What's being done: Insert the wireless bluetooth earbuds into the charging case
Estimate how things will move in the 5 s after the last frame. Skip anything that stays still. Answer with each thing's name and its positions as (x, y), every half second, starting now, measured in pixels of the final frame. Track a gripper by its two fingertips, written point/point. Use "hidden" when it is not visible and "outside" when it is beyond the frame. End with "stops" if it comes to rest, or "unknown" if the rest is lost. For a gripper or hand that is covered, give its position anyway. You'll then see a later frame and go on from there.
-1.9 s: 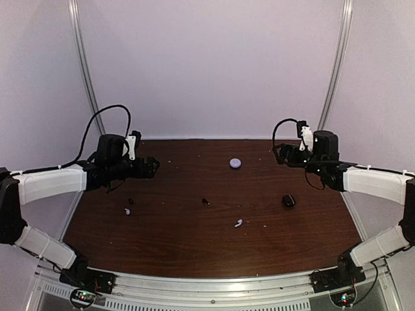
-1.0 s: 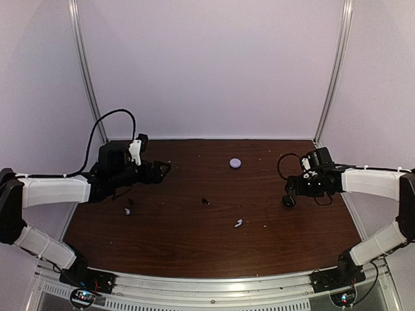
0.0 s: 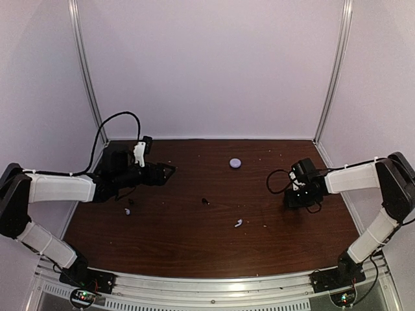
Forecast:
black charging case: (289, 201) (282, 200) (249, 196) (229, 194) hidden hidden (226, 203) (220, 179) (219, 172) stops
robot's left gripper: (158, 167)/(175, 169) (161, 169)/(178, 171) (170, 170)/(182, 171) (202, 193)/(207, 196) (219, 201)/(222, 204) (223, 202)/(225, 204) (224, 202)/(226, 203) (217, 175)/(218, 178) (214, 167)/(214, 172) stops
robot's right gripper: (285, 203)/(297, 202) (285, 201)/(294, 200) (249, 189)/(258, 183) (224, 207)/(230, 194) (221, 215)/(226, 201) (223, 212)/(228, 198) (221, 212)/(234, 186) (235, 200)/(250, 176) (222, 197)/(228, 180) (220, 184)/(223, 175) (216, 185)/(218, 179)

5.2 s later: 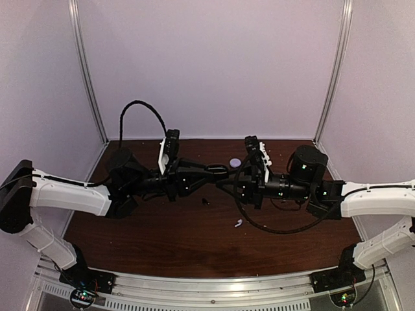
black charging case: (217, 173) (217, 172) (217, 177) (217, 183) (217, 185) (217, 185) (218, 183) stops
robot's left gripper: (214, 170)/(213, 175) (213, 168)/(213, 173) (216, 171)/(217, 180) (218, 180)/(218, 187) (218, 181)/(218, 189) (217, 180)/(218, 188) (217, 180)/(217, 185) (218, 177)/(218, 183) (218, 177)/(218, 183) (217, 175)/(218, 185) (213, 171)/(213, 179)
robot's right gripper: (216, 184)/(218, 177) (216, 182)/(217, 176) (217, 187)/(218, 181) (218, 194)/(219, 189) (218, 195)/(219, 190) (218, 196)/(218, 190) (217, 195)/(218, 187) (215, 194)/(216, 186) (215, 193)/(216, 185) stops

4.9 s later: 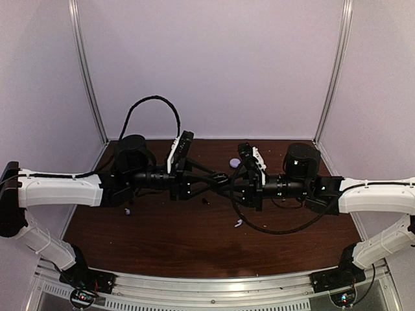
black charging case: (220, 180) (220, 185) (236, 185) (243, 184) (245, 184) stops
robot's left gripper: (215, 174)/(215, 183) (209, 164)/(210, 172) (190, 164)/(197, 168) (195, 190)/(201, 192) (199, 196)/(205, 198) (209, 198)/(216, 200) (211, 200)/(216, 204) (202, 205)/(206, 208) (191, 213)/(197, 219) (202, 202)/(208, 209) (205, 202)/(209, 207)
robot's right gripper: (217, 192)/(218, 186) (220, 198)/(221, 192) (235, 196)/(236, 190) (243, 195)/(244, 190) stops

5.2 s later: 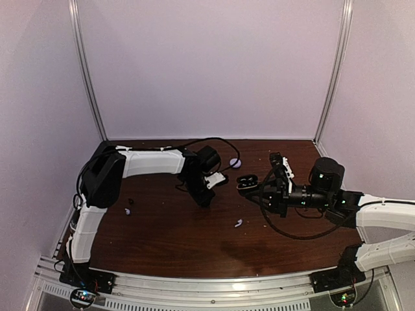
black charging case: (248, 184) (248, 185) (249, 176) (246, 167) (241, 165) (236, 165) (233, 165) (233, 165) (234, 163) stops
robot's left gripper: (205, 203)/(208, 206) (194, 205)/(197, 207) (195, 155)/(197, 157) (202, 145)/(203, 149) (211, 152)/(212, 157) (220, 160)/(221, 165) (224, 158)/(225, 163) (223, 155)/(224, 160) stops
robot's right gripper: (246, 195)/(247, 190) (247, 195)/(248, 190) (247, 188)/(248, 182) (242, 178)/(244, 172) (237, 177)/(239, 170) (231, 174)/(234, 167) (227, 177)/(229, 169) (228, 176)/(230, 169) (228, 174)/(230, 167) stops

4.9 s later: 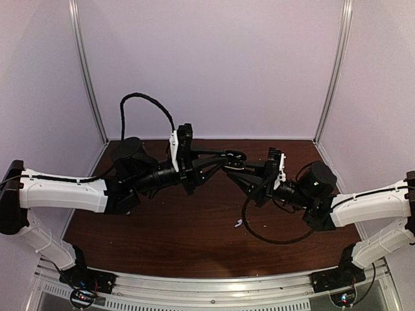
black charging case: (235, 161) (235, 160) (236, 158) (231, 174) (228, 194) (228, 199) (227, 201) (226, 201) (226, 200) (226, 198) (228, 196)
robot's left gripper: (224, 153)/(227, 160) (224, 155)/(228, 166) (222, 159)/(227, 173) (202, 162)/(205, 192) (208, 175)/(205, 206) (213, 177)/(209, 207) (215, 180)/(210, 207) (217, 183)/(212, 208) (220, 184)/(216, 207) (225, 182)/(222, 203) (221, 177)/(217, 206)
robot's right gripper: (228, 173)/(231, 166) (229, 171)/(231, 164) (231, 168)/(233, 161) (230, 189)/(230, 181) (230, 207)/(228, 200) (230, 212)/(228, 205) (229, 215)/(227, 207) (228, 215)/(225, 208) (227, 214)/(225, 206) (226, 213)/(225, 206) (228, 210)/(226, 203)

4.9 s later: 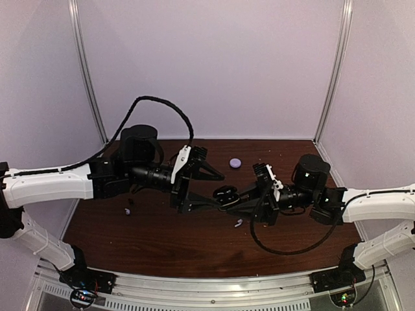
black charging case: (227, 197) (233, 190) (237, 186) (237, 186) (237, 187) (237, 187) (237, 187) (238, 186) (240, 185) stops
black earbud: (131, 201) (131, 201) (131, 201) (131, 201) hidden hidden hidden hidden hidden (202, 218) (202, 218)
robot's left gripper: (223, 178)/(220, 205) (197, 159)/(203, 173) (133, 189)/(144, 186) (126, 201)/(136, 198) (127, 202)/(136, 201) (127, 201)/(135, 200) (140, 200)/(144, 200) (194, 207)/(195, 208) (200, 212)/(206, 216) (186, 212)/(192, 220) (194, 214)/(199, 223)
robot's right gripper: (227, 211)/(225, 204) (234, 201)/(233, 195) (236, 197)/(236, 191) (236, 196)/(236, 190) (236, 197)/(235, 192) (236, 197)/(235, 192) (235, 198)/(235, 193) (236, 197)/(236, 192) (239, 196)/(239, 191) stops

